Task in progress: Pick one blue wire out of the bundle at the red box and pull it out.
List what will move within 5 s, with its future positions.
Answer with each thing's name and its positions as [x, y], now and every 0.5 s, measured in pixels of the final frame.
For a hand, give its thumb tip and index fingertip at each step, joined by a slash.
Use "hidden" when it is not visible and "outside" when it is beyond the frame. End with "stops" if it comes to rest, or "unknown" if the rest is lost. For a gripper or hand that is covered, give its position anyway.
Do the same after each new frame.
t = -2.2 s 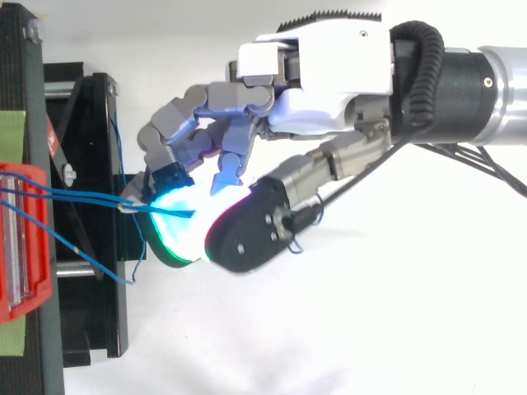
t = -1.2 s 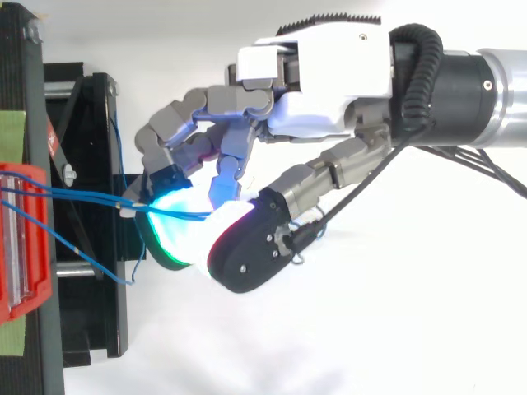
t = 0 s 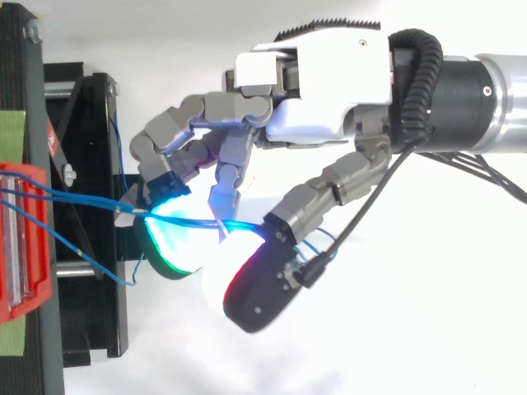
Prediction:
robot hand with glowing fingertips: [220, 310]/[189, 265] [184, 217]/[183, 262] [181, 207]/[177, 264] [178, 197]/[171, 266] [186, 220]/[171, 265] [194, 243]/[171, 264] [203, 267]/[172, 264] [215, 298]/[177, 266] [196, 265]/[180, 265] [193, 269]/[184, 267] [202, 294]/[186, 269]

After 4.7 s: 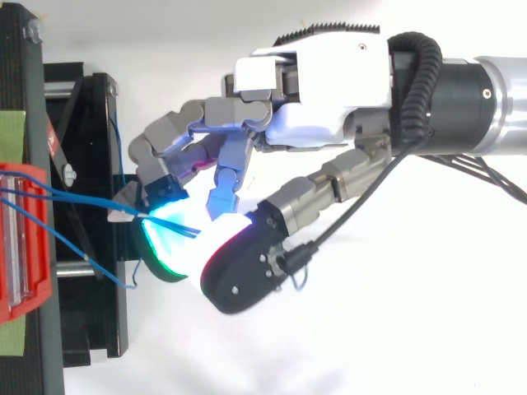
blue wire: [159, 222] [159, 222] [160, 222] [160, 222] [159, 223] [159, 224] [160, 225] [158, 223] [157, 233] [157, 243] [156, 251]
robot hand with glowing fingertips: [202, 292]/[186, 269] [203, 294]/[186, 269] [204, 297]/[186, 269] [203, 296]/[186, 268] [194, 282]/[186, 267] [194, 281]/[185, 266] [218, 307]/[186, 265] [188, 266]/[187, 264] [200, 284]/[190, 267] [211, 302]/[193, 269] [216, 308]/[193, 271]

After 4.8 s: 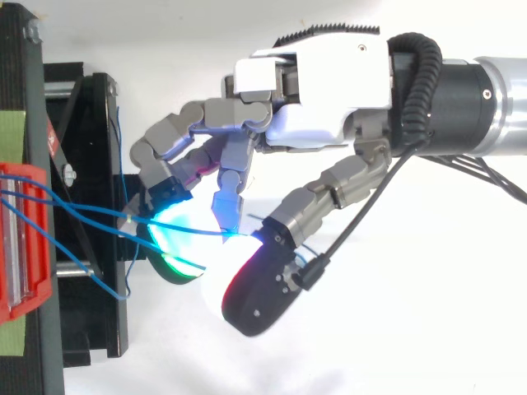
blue wire: [170, 227] [170, 227] [169, 228] [169, 228] [168, 231] [170, 206] [185, 188] [200, 170] [212, 156] stops
blue wire: [156, 249] [155, 253] [154, 256] [153, 259] [152, 261] [155, 237] [150, 220] [145, 202] [141, 188] [136, 185] [131, 182]
robot hand with glowing fingertips: [218, 313]/[194, 271] [212, 302]/[190, 270] [205, 290]/[186, 270] [199, 283]/[182, 271] [196, 289]/[182, 274] [198, 258]/[184, 246] [262, 243]/[241, 225] [326, 228]/[299, 205] [378, 216]/[345, 189] stops

